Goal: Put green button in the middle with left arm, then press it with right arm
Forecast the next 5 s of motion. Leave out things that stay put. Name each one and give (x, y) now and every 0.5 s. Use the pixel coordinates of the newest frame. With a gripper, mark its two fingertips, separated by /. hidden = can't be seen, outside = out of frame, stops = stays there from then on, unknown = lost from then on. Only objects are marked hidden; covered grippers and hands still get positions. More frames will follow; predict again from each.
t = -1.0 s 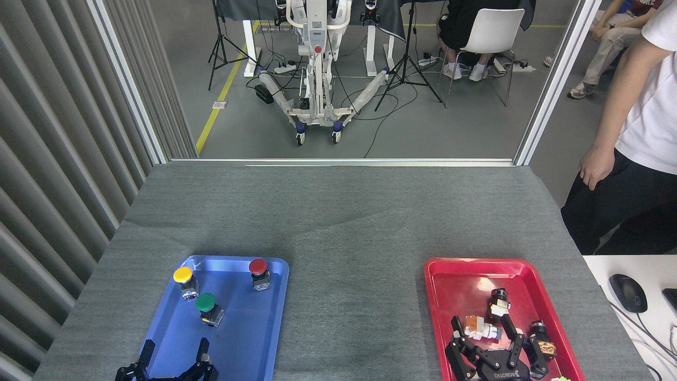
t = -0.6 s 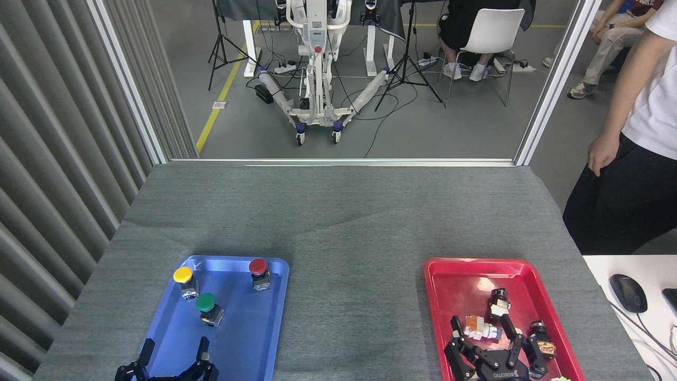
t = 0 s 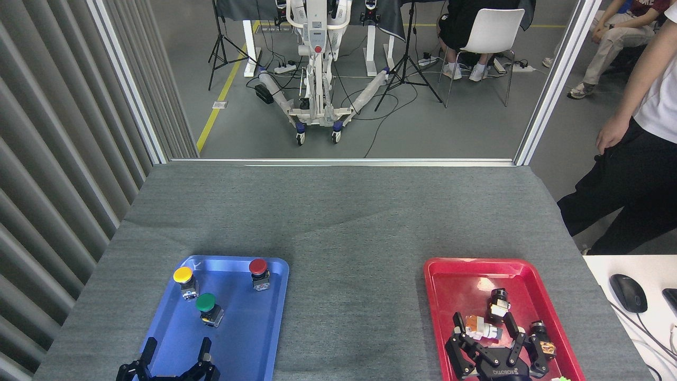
green push button: (209, 310) (209, 310) (209, 310) (209, 310) (209, 310) (209, 310) (209, 310) (214, 305) (256, 294) (327, 301) (366, 317)
robot's left gripper: (153, 335)/(203, 334) (153, 335)/(203, 334) (155, 334)/(204, 333) (170, 329)/(216, 330) (173, 326)/(218, 327) (186, 315)/(227, 318) (197, 303)/(230, 305) (215, 301)/(215, 301) (261, 280)/(261, 280) (337, 287)/(337, 287) (376, 310)/(376, 310)
robot's right gripper: (504, 315)/(458, 316) (506, 314)/(458, 314) (503, 313)/(455, 314) (499, 313)/(452, 313) (497, 313)/(450, 313) (496, 311)/(450, 312) (495, 310)/(449, 310) stops

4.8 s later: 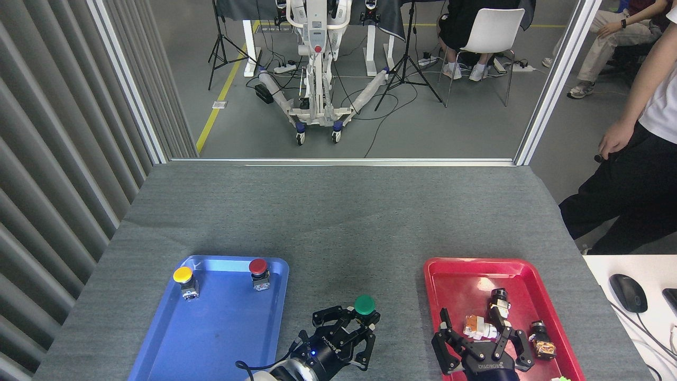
green push button: (365, 313) (368, 323) stops
robot's left gripper: (371, 304)/(371, 304) (357, 303)/(386, 325) (356, 304)/(390, 329) (244, 296)/(286, 309) (158, 316)/(204, 317) (162, 311)/(207, 314) (159, 310)/(204, 312) (157, 312)/(203, 312) (159, 311)/(205, 312) (159, 308)/(205, 310) (167, 303)/(213, 307)
robot's right gripper: (491, 309)/(444, 311) (490, 311)/(443, 313) (483, 312)/(438, 315) (460, 303)/(430, 307) (403, 304)/(403, 304) (377, 312)/(377, 312) (378, 315)/(378, 315) (428, 288)/(386, 296) (503, 303)/(457, 302) (506, 310)/(461, 308) (505, 309)/(460, 308)

